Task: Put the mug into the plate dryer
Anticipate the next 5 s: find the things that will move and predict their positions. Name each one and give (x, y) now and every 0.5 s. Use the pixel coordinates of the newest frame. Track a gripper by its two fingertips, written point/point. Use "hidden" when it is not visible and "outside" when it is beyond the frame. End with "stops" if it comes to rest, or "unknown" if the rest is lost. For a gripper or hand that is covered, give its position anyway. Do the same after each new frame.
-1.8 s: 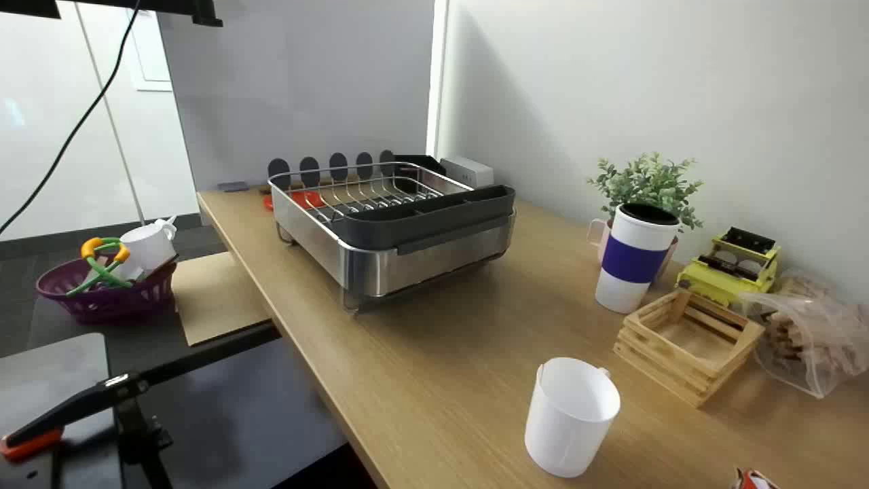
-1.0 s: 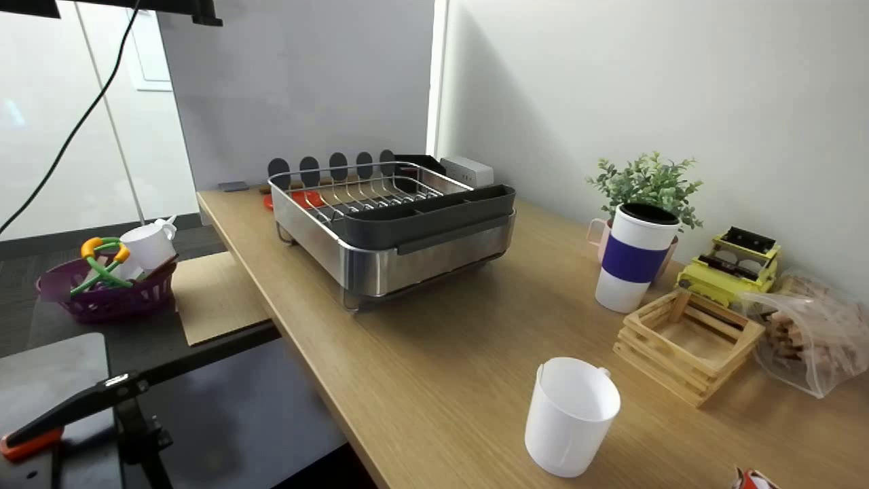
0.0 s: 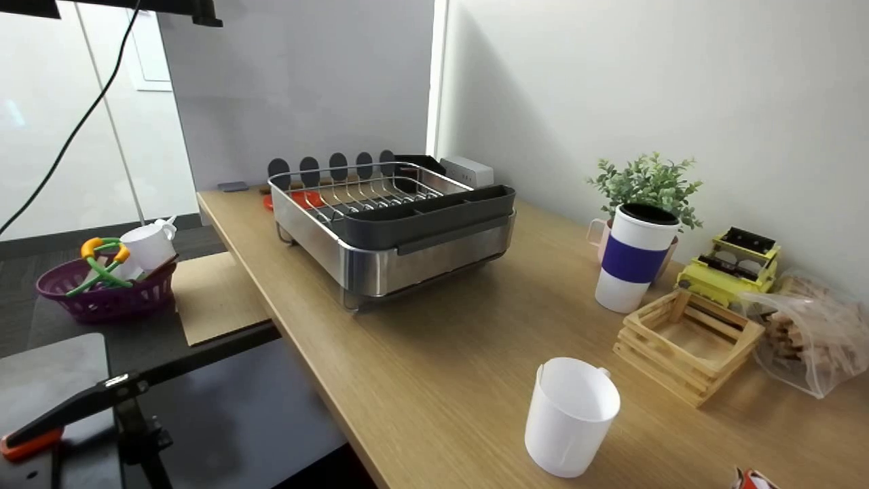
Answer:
gripper: outside outside outside outside outside/(507, 8) outside/(509, 4) (708, 52)/(548, 63) (741, 177)/(591, 152) (674, 192)/(546, 152) (688, 199)/(559, 161) (648, 285)/(560, 246)

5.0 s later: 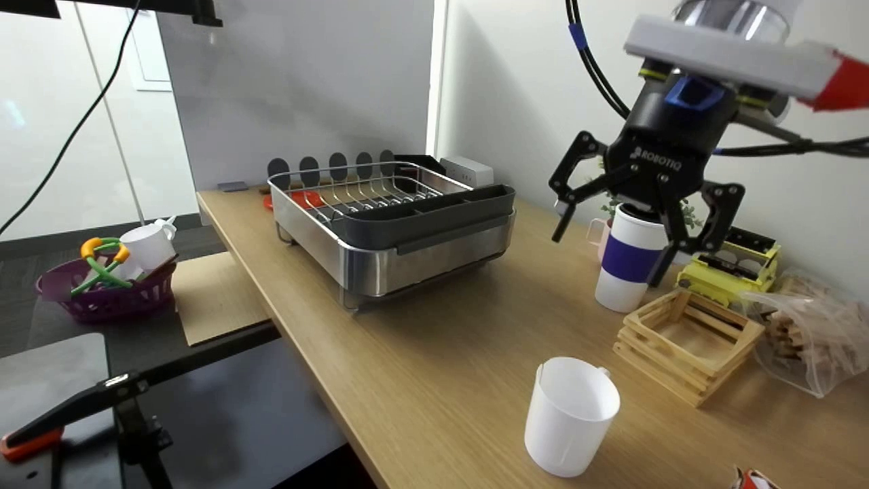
gripper: (648, 285)/(560, 246) (613, 339)/(538, 294) (602, 345)/(529, 299) (592, 349)/(520, 309) (580, 343)/(505, 304) (567, 334)/(488, 294) (574, 346)/(493, 301) (571, 368)/(492, 320) (568, 394)/(492, 343) (563, 399)/(506, 359) (570, 400)/(505, 354)

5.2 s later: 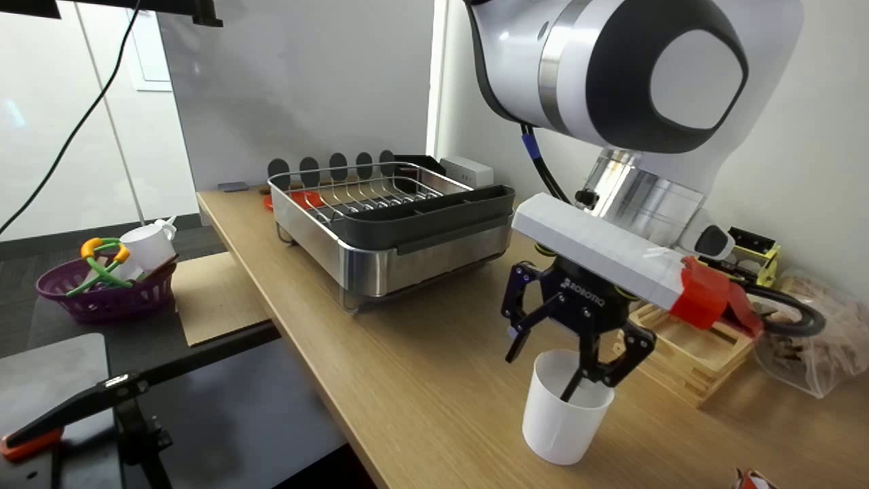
white plastic mug: (568, 406) (569, 395) (567, 388) (563, 379) (552, 354) (542, 317) (532, 295) (521, 273) (514, 261) (492, 230) (451, 175)
gripper: (563, 395)/(512, 360) (543, 378)/(532, 371) (539, 373)/(537, 372) (533, 364)/(532, 363) (521, 341)/(519, 340) (510, 301)/(509, 300) (494, 266)/(492, 266) (486, 259)/(484, 259) (484, 258)/(482, 257) (475, 222)/(473, 222) (446, 167)/(444, 168)

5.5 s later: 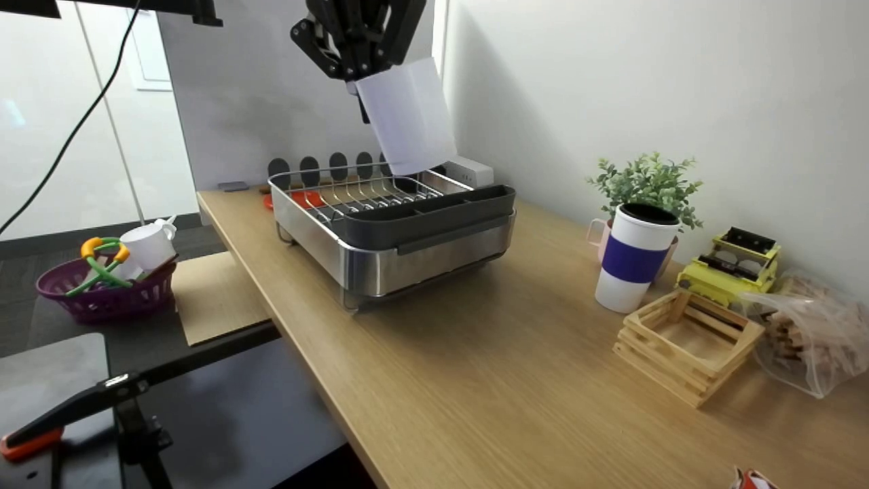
white plastic mug: (407, 117) (373, 88) (380, 69) (382, 71) (386, 73) (391, 86) (404, 110) (415, 134) (413, 140) (412, 151) (415, 169)
gripper: (381, 119)/(379, 120) (346, 93)/(344, 93) (353, 76)/(351, 77) (355, 77)/(353, 78) (360, 76)/(358, 77) (367, 87)/(365, 87) (384, 109)/(382, 109) (395, 136)/(394, 137) (394, 136)/(393, 136) (391, 146)/(389, 146) (396, 171)/(395, 171)

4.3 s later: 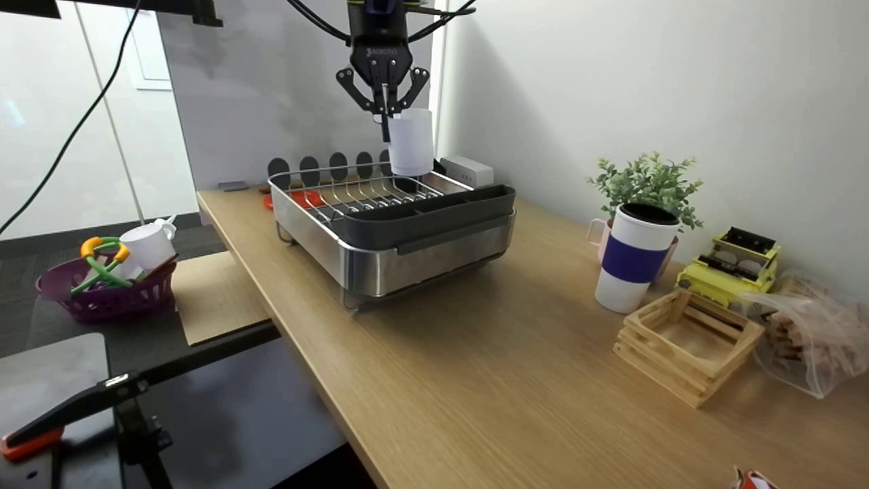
white plastic mug: (410, 143) (413, 160) (416, 178) (420, 192) (426, 196) (432, 200) stops
gripper: (391, 140)/(390, 140) (393, 157)/(392, 157) (399, 183)/(398, 183) (404, 188)/(403, 188) (415, 199)/(413, 199) (416, 201)/(415, 201) (417, 200)/(405, 199) (424, 183)/(387, 181) (413, 153)/(367, 153) (393, 136)/(345, 136) (391, 135)/(342, 135)

